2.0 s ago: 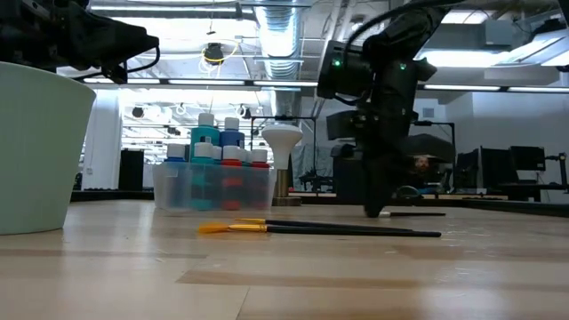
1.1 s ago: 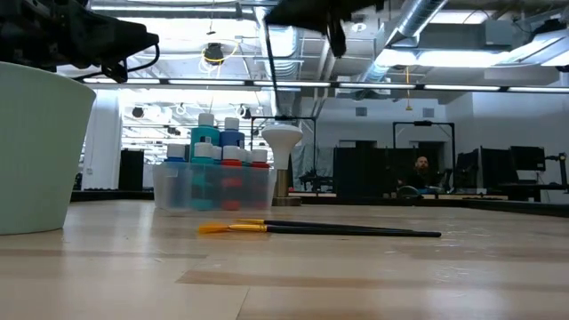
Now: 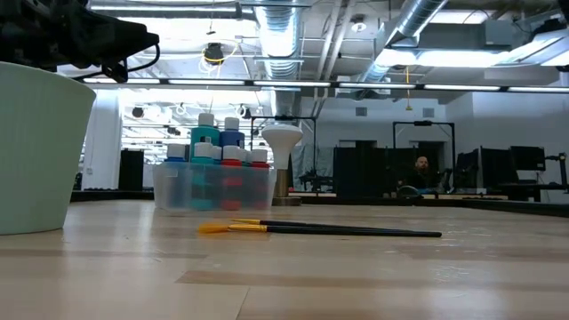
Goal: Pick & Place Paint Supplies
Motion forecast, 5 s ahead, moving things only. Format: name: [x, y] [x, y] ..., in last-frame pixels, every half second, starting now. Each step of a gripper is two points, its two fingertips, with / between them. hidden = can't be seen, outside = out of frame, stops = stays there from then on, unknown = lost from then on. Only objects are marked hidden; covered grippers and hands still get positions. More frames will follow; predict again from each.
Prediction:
black paintbrush with silver ferrule: hidden [76, 27] [78, 60] [50, 149] stops
thin paintbrush with gold ferrule: [322, 226] [322, 226] [322, 226] [322, 226] [321, 226] [320, 226] [321, 226] [326, 226] [311, 159] [280, 59] hidden
robot's right gripper: outside outside outside outside [246, 75]/[266, 92] [223, 185]/[246, 192] [223, 223]/[243, 224] [250, 242]/[251, 242] [253, 194]/[253, 194] outside outside

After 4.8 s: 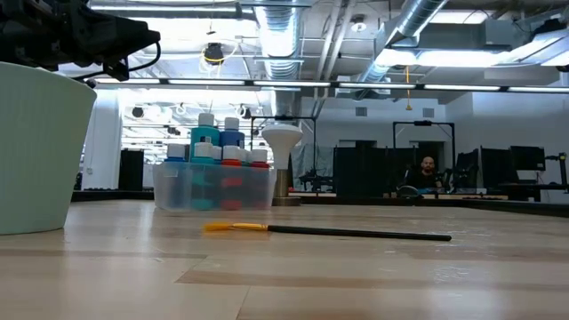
thin paintbrush with gold ferrule: hidden hidden hidden [49, 16] [37, 97] hidden hidden hidden hidden hidden hidden
paintbrush with wide orange bristles: [327, 232] [327, 232] [327, 232] [327, 232] [327, 232] [327, 232] [327, 232] [327, 232] [331, 234] [323, 166] [302, 60]
robot's right gripper: outside outside outside outside outside outside outside/[208, 21] [191, 161]/[218, 172] [216, 236]/[237, 231] [239, 221]/[240, 221] outside

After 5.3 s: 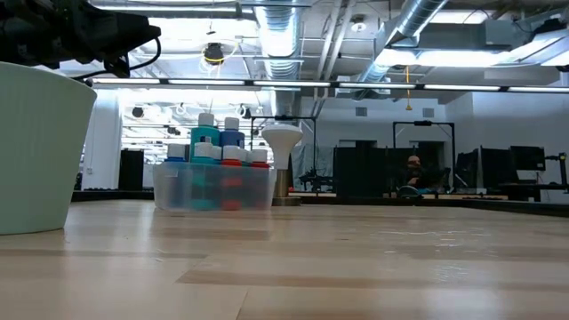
paintbrush with wide orange bristles: hidden hidden [77, 10] [71, 16] [66, 22] hidden [20, 126] stops
robot's right gripper: outside outside outside outside outside outside outside outside outside outside [494, 39]/[494, 39]

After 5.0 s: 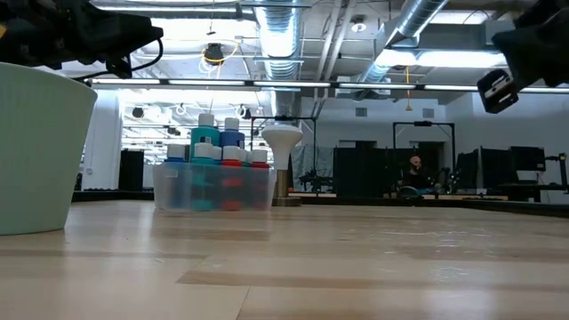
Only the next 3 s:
robot's right gripper: [494, 39]/[494, 39] [491, 48]/[489, 50] stops

